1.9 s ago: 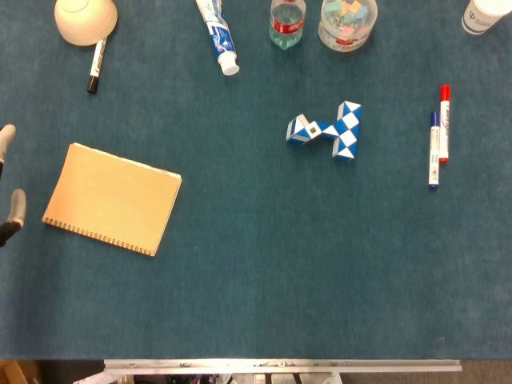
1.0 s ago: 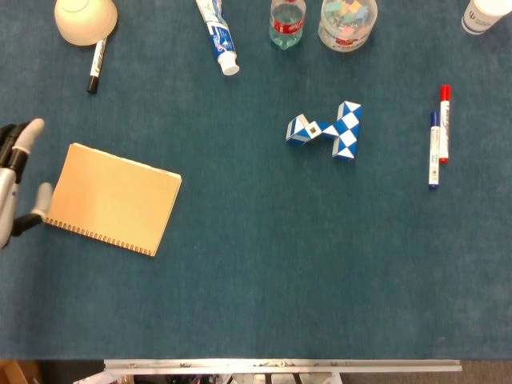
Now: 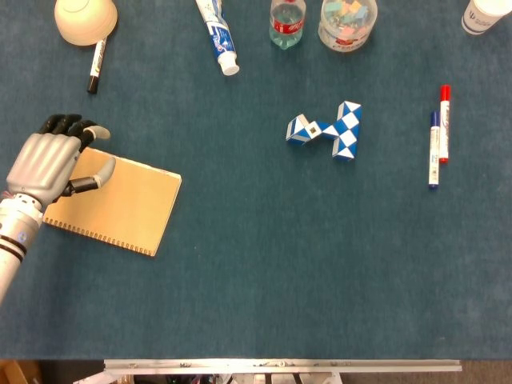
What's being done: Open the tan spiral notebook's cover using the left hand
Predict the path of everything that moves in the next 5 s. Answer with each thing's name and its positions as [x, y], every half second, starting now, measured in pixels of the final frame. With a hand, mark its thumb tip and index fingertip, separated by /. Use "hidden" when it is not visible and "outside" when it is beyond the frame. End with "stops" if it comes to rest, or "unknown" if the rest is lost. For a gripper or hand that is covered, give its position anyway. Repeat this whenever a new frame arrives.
tan spiral notebook: [112, 199] [112, 199] [112, 199] [110, 207] [107, 218] [106, 222] [106, 222] [106, 222] [106, 222] [106, 219] [97, 204]
left robot hand: [113, 159]/[107, 134] [103, 160]/[95, 140] [103, 163]/[93, 145] [90, 177]/[80, 161] [78, 196]/[69, 178] [104, 221]/[102, 175] [139, 250]/[156, 195] [150, 260]/[170, 207] [151, 260]/[169, 207] [150, 254]/[167, 201] [148, 224]/[163, 170]

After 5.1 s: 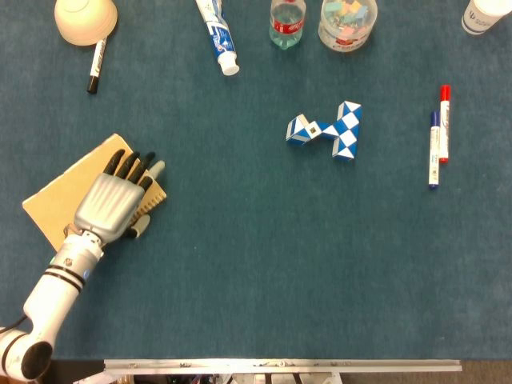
tan spiral notebook: [94, 200] [92, 199] [91, 198] [91, 198] [102, 204] [137, 208] [166, 208] stops
left robot hand: [147, 217]/[162, 163] [113, 195]/[110, 146] [58, 189]/[42, 158] [45, 203]/[27, 181] [59, 228]/[42, 209] [97, 250]/[84, 232] [142, 258]/[128, 251] [103, 233]/[118, 186] [86, 223]/[128, 177] [103, 227]/[147, 186] [122, 229]/[165, 190]

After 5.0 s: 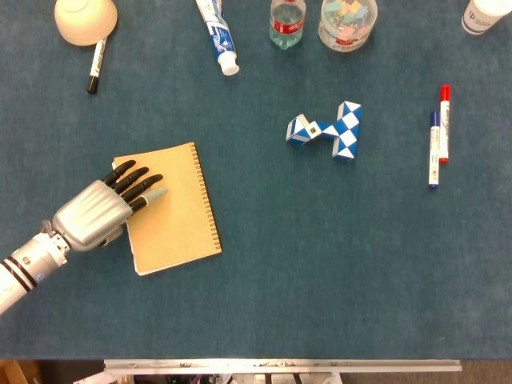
tan spiral notebook: [166, 208] [166, 208] [166, 208] [178, 203] [188, 198] [185, 197] [128, 201] [86, 210] [114, 215] [125, 218] [125, 218]
left robot hand: [122, 229]/[165, 190] [122, 229]/[166, 190] [123, 231]/[166, 193] [139, 227]/[181, 189] [153, 223]/[186, 196] [152, 217]/[176, 203] [114, 207]/[135, 196] [111, 207]/[135, 197] [164, 224]/[206, 202] [168, 218]/[209, 177] [82, 198]/[91, 138]

